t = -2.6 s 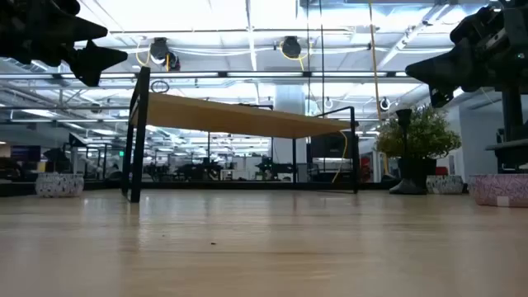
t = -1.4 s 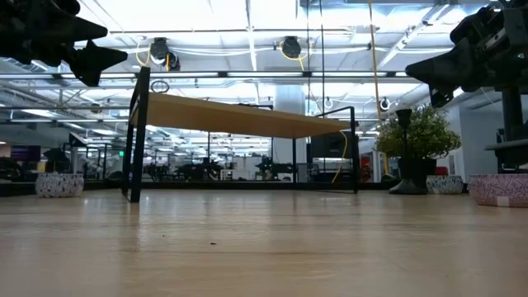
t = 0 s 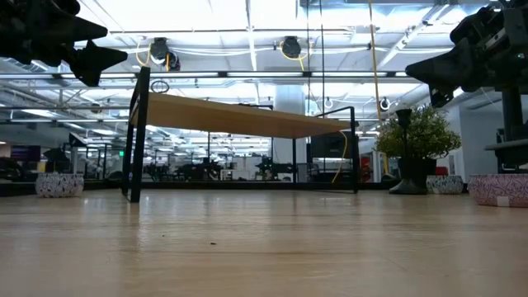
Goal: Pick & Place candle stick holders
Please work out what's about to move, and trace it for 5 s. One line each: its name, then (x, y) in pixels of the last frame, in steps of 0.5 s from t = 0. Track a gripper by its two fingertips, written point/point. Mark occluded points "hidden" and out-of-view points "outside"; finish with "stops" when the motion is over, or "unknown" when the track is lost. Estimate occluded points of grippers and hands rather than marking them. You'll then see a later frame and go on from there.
robot's left gripper: (128, 57)/(107, 34) (128, 13)/outside (138, 14)/outside (100, 42)/(107, 15) (57, 75)/(74, 65) (52, 97)/(74, 89) (46, 109)/(70, 105) (51, 108)/(72, 104) (54, 109)/(80, 111) (46, 121)/(62, 130) (50, 114)/(59, 116)

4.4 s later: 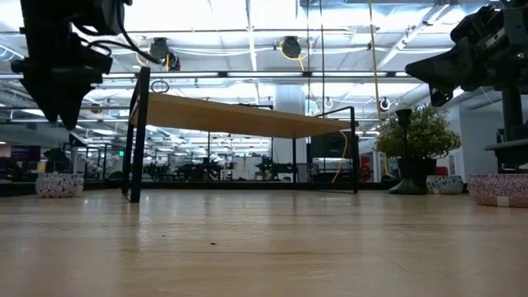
robot's left gripper: (48, 121)/(66, 129) (49, 116)/(60, 119) (47, 128)/(49, 131) (54, 125)/(64, 128) (51, 122)/(83, 118) (51, 137)/(88, 134) (57, 145)/(95, 144) (42, 156)/(84, 160) (46, 159)/(82, 166) (48, 141)/(82, 145) (48, 146)/(67, 151)

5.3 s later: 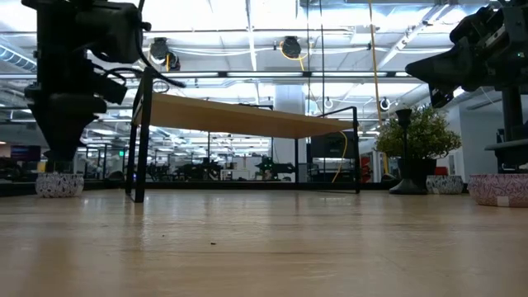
white speckled candle holder: (59, 185) (59, 185) (59, 185) (58, 183) (51, 172) (39, 148) (32, 70) (74, 12) (142, 1) (190, 13) (206, 23)
robot's left gripper: (51, 149)/(62, 159) (48, 163)/(61, 174) (61, 169)/(75, 180) (61, 182)/(70, 189) (63, 185)/(63, 186) (60, 150)/(60, 150) (37, 72)/(37, 72) (77, 2)/(77, 2) outside outside (221, 17)/(221, 17)
robot's right gripper: (406, 70)/(405, 71) (406, 70)/(405, 71) (406, 70)/(406, 70) (406, 70)/(405, 71) (406, 70)/(405, 71) (406, 70)/(405, 70) (406, 70)/(405, 70) (416, 12)/(416, 12) outside outside (379, 22)/(379, 22)

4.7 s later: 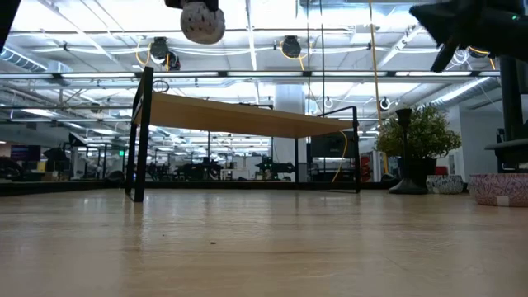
white speckled candle holder: (202, 22) (208, 23) (215, 22) (224, 16) (233, 11) (238, 9) (239, 11) (246, 10) (248, 11) (248, 13) (248, 17)
robot's left gripper: (211, 14)/(211, 14) (221, 18)/(221, 18) (218, 12)/(218, 12) outside outside outside outside outside outside outside (254, 3)/(254, 1)
robot's right gripper: (408, 14)/(407, 14) (353, 5)/(353, 6) outside/(293, 15) outside/(252, 23) (234, 0)/(236, 28) outside/(234, 24) outside/(235, 25) (230, 1)/(236, 26) (230, 1)/(236, 26) (230, 4)/(236, 26) (231, 7)/(237, 28)

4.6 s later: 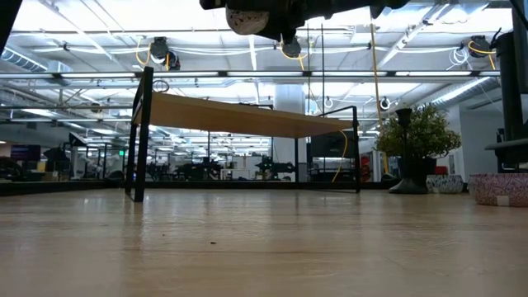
white speckled candle holder: (248, 14) (248, 18) (249, 22) (257, 42) (276, 84) (283, 90) (291, 97) (288, 110) (289, 112) (289, 113) hidden
robot's left gripper: outside (254, 4)/(255, 1) (252, 7)/outside outside (215, 23)/(219, 14) (211, 37)/(214, 31) (222, 32)/(226, 25) (221, 28)/(225, 20) (222, 28)/(226, 20) (222, 28)/(226, 20) (221, 21)/(224, 12)
robot's right gripper: (230, 5)/(237, 27) (231, 8)/(237, 29) (232, 13)/(239, 34) (237, 36)/(246, 52) (260, 85)/(274, 93) (280, 103)/(298, 107) (277, 99)/(295, 104) (274, 112)/(293, 115) (273, 112)/(293, 116) (273, 102)/(293, 105) (285, 44)/(302, 51)

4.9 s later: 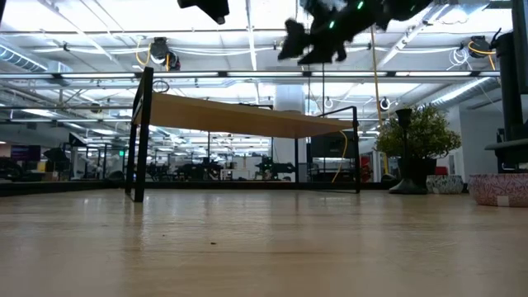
pink patterned candle holder: (503, 190) (503, 190) (503, 190) (503, 190) (503, 190) (503, 190) (503, 190) (506, 190) (507, 179) (500, 183) (494, 186)
robot's left gripper: (221, 24)/(225, 16) (233, 18)/(235, 9) outside outside outside stops
robot's right gripper: (280, 57)/(299, 63) (335, 28)/(343, 43) (405, 57)/(411, 77) (483, 86)/(503, 93) (494, 89)/(525, 91) (497, 114)/outside (510, 168)/outside (522, 183)/outside (519, 193)/outside (514, 193)/(517, 193) (496, 179)/(501, 180)

